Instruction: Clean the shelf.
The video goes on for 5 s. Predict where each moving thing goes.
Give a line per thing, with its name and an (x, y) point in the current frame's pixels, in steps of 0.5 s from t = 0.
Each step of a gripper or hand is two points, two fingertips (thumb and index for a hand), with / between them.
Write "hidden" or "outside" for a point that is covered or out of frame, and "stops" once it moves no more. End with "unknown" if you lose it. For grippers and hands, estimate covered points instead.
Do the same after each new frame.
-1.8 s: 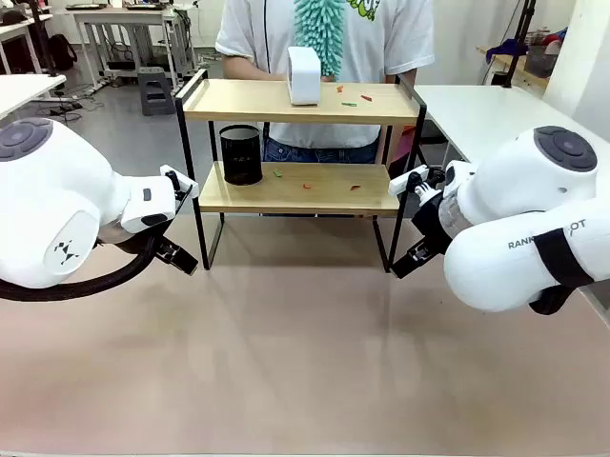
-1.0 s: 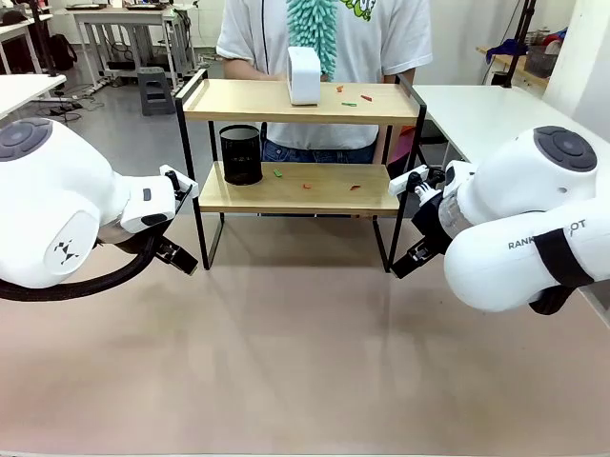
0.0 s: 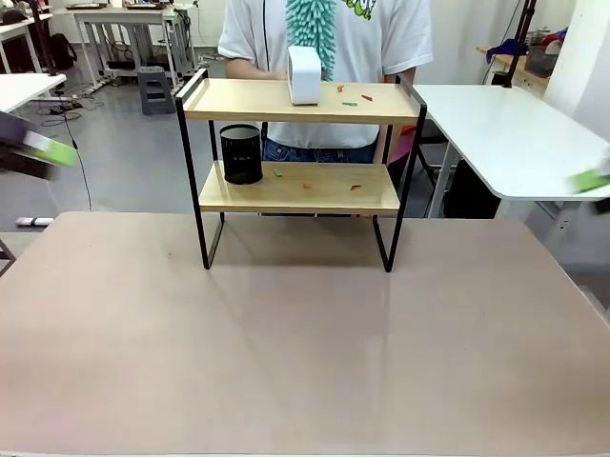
teal microfiber duster: (311, 15) (229, 27) (148, 38) (143, 74) (140, 77) (137, 77) (133, 76) (140, 82) (141, 82) (143, 84) (134, 87)
hand on the left: (313, 70)/(323, 75) (260, 63)/(260, 68) (208, 56)/(197, 61) (187, 47)/(179, 60) (183, 48)/(176, 62) (182, 48)/(175, 62) (181, 48)/(174, 62) (184, 50)/(177, 65) (184, 50)/(177, 65) (185, 52)/(180, 65) (191, 69)/(189, 82)
robot's left gripper: (85, 172)/(69, 182) outside outside outside outside outside (58, 54)/(62, 113) (115, 62)/(116, 119) (104, 70)/(106, 109) (111, 79)/(113, 103) (114, 89)/(114, 96)
robot's right gripper: (575, 213)/(555, 190) outside outside outside stops

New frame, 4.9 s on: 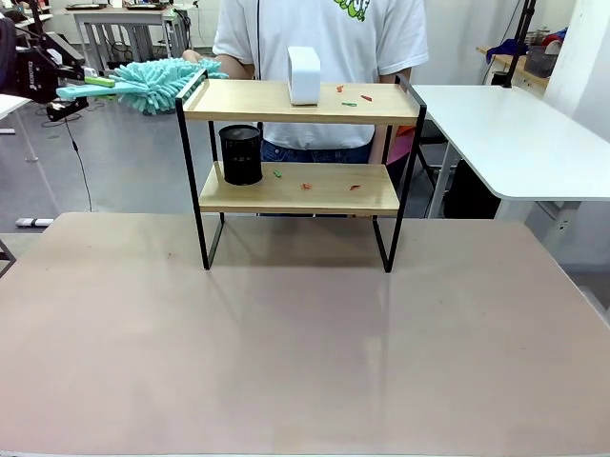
teal microfiber duster: (145, 86) (88, 94) (39, 120) (24, 196) (24, 184) (24, 186) (24, 183) (24, 126) (52, 38) (88, 24) (120, 21)
white box-shaped device: (304, 75) (304, 75) (304, 75) (304, 75) (304, 75) (302, 60) (300, 10) (293, 10) (292, 15) (294, 8) (308, 4)
hand on the left: (186, 52)/(183, 65) (211, 136)/(211, 149) (228, 203)/(229, 216) (215, 202)/(217, 214) outside outside outside outside outside outside (242, 203)/(244, 215)
hand on the right: (362, 204)/(360, 216) (354, 204)/(352, 216) (345, 204)/(344, 216) (327, 176)/(333, 180) (271, 39)/(314, 2) (297, 42)/(320, 16) (298, 2)/(301, 4) (285, 4)/(286, 0) (284, 6)/(281, 0) (286, 3)/(282, 0) (299, 2)/(295, 0)
robot's left gripper: (114, 88)/(114, 96) (94, 85)/(95, 93) outside outside outside outside outside outside outside (18, 35)/(12, 42) (27, 23)/(22, 31)

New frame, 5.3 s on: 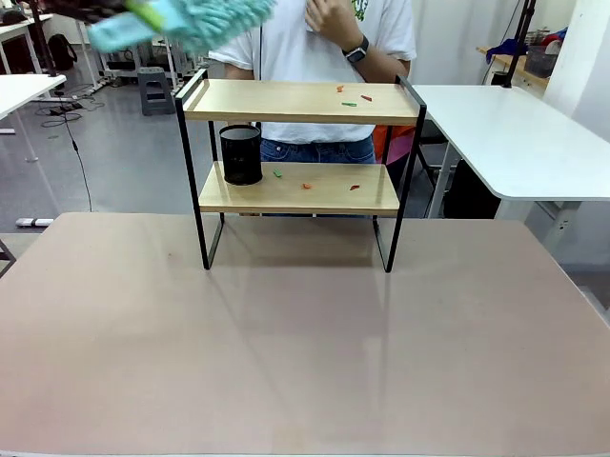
teal microfiber duster: (186, 14) (234, 46) (257, 61) (281, 76) (288, 92) (270, 106) (212, 81) (129, 30) (78, 33) (49, 72) (20, 110)
white box-shaped device: (320, 5) (322, 5) (322, 5) (322, 5) (328, 6) (344, 6) (348, 7) (345, 8) (337, 23) (326, 47) (316, 70)
small orange scrap: (339, 89) (339, 89) (344, 90) (349, 92) (352, 93) hidden hidden (374, 293) stops
small red scrap: (366, 97) (366, 97) (366, 97) (366, 97) (366, 97) hidden hidden (386, 298) stops
small green scrap: (349, 104) (349, 104) (349, 104) (349, 104) (352, 144) (361, 244) (368, 286) (376, 288) stops
hand on the left: (253, 204)/(254, 215) (259, 204)/(259, 215) (260, 204)/(259, 215) (260, 204)/(259, 215) (264, 204)/(263, 215) (274, 204)/(273, 215) (277, 204)/(276, 215) (275, 204)/(274, 215) (269, 204)/(268, 215) (260, 204)/(260, 215) (252, 204)/(251, 215)
hand on the right: (312, 2)/(308, 0) (312, 2)/(309, 0) (322, 2)/(309, 0) (331, 3)/(309, 0) (346, 2)/(316, 0) (367, 1)/(333, 0) (373, 0)/(337, 0) (368, 0)/(333, 0) (352, 6)/(327, 4) (327, 16)/(320, 10) (303, 27)/(312, 17)
robot's left gripper: (159, 28)/(153, 34) (219, 67)/(213, 71) (219, 92)/(213, 95) (263, 102)/(256, 105) (263, 107)/(256, 110) (225, 115)/(220, 118) (149, 104)/(149, 110) (95, 41)/(95, 48) outside (22, 162)/(16, 167) outside

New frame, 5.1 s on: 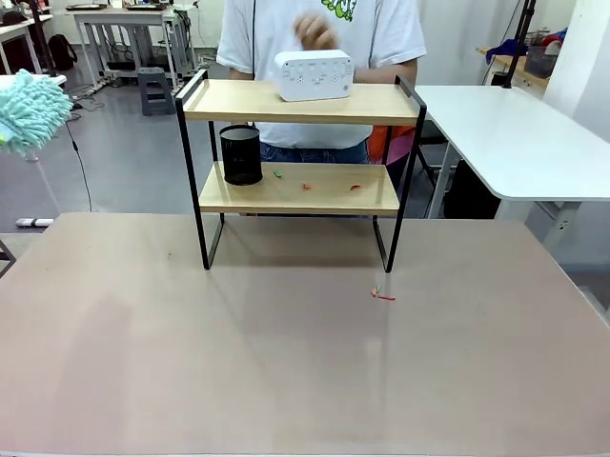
teal microfiber duster: (14, 118) (16, 119) (17, 121) (30, 150) (42, 179) (63, 205) (113, 218) (137, 228) (171, 220) (180, 194) (200, 191)
black mesh pen cup: (241, 154) (259, 102) (276, 50) (278, 33) (280, 16) (284, 3) (295, 1) (316, 0) (331, 0) stops
hand on the left: (250, 204)/(250, 215) (246, 204)/(246, 215) (242, 204)/(242, 215) (239, 203)/(239, 215) (235, 203)/(235, 215) (233, 203)/(233, 214) outside outside outside (264, 204)/(264, 215) (264, 204)/(264, 215)
hand on the right: (298, 29)/(311, 18) (285, 42)/(299, 30) (273, 55)/(288, 41) (272, 41)/(283, 27) (272, 26)/(278, 12) (275, 15)/(276, 2) (294, 21)/(285, 6) (318, 25)/(308, 5) (333, 25)/(323, 5) stops
robot's left gripper: outside (2, 146)/outside (2, 146)/outside (4, 150)/outside outside outside (79, 248)/(75, 248) (56, 260)/(53, 259) (120, 250)/(116, 248) (133, 226)/(128, 226) (163, 218)/(156, 218)

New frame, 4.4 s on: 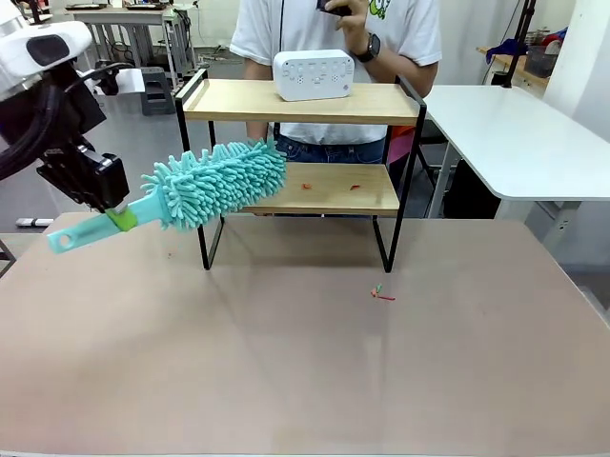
teal microfiber duster: (176, 195) (196, 191) (215, 188) (234, 184) (273, 187) (301, 195) (285, 213) (228, 216) (105, 170) (9, 70) (5, 79)
black mesh pen cup: (335, 0) (335, 0) (335, 0) (335, 0) (335, 0) (335, 0) (335, 0) (335, 0) (334, 0) (327, 11) (299, 63)
small green scrap: hidden hidden hidden hidden hidden hidden (388, 248) (392, 317) stops
small orange scrap: (306, 186) (306, 186) (306, 186) (306, 186) hidden hidden (368, 263) (367, 292) stops
small red scrap: (355, 188) (355, 188) (355, 188) (355, 188) (359, 191) (363, 194) hidden (390, 305) stops
hand on the right: (336, 27)/(326, 7) (336, 27)/(326, 7) (336, 27)/(326, 7) (336, 27)/(326, 7) (336, 26)/(325, 6) (336, 26)/(325, 6) (336, 27)/(325, 7) (336, 29)/(326, 10) (336, 30)/(323, 11) (329, 38)/(316, 23) (303, 73)/(289, 73)
robot's left gripper: (129, 229)/(124, 228) (159, 217)/(153, 217) (178, 212)/(172, 211) (207, 215)/(201, 214) (244, 219)/(238, 218) (273, 221)/(267, 220) (228, 237)/(224, 233) (178, 236)/(176, 233) outside outside outside

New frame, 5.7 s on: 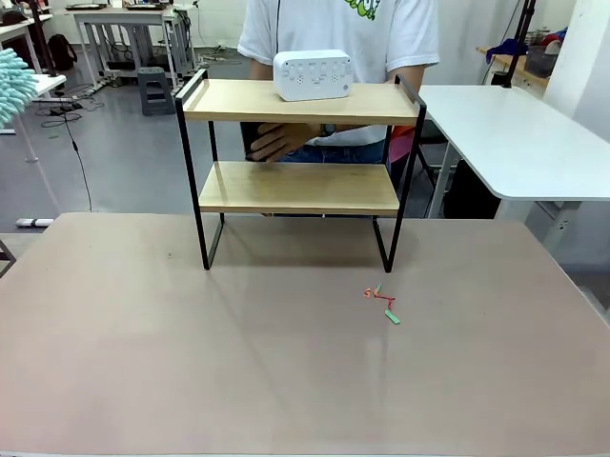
teal microfiber duster: (0, 90) (0, 92) (74, 131) (145, 175) (173, 203) (243, 229) (244, 228) (245, 227) (247, 228) (255, 229) (263, 228)
black mesh pen cup: (259, 135) (241, 152) hidden hidden hidden (238, 153) stops
hand on the right: (268, 122)/(252, 145) (260, 132)/(265, 145) outside outside outside outside outside outside outside outside outside
robot's left gripper: outside outside outside outside/(2, 236) (30, 251)/(37, 248) (104, 235)/(110, 232) (111, 231)/(117, 230) (107, 232)/(113, 231) (106, 231)/(112, 230) (86, 227)/(123, 220) (62, 185)/(96, 184)
robot's right gripper: outside outside outside (572, 107)/(583, 52) (546, 102)/(556, 45) (382, 183)/(370, 144) (349, 243)/(335, 218) (339, 240)/(338, 238) (344, 246)/(340, 239) (344, 246)/(342, 242) (353, 236)/(352, 231)

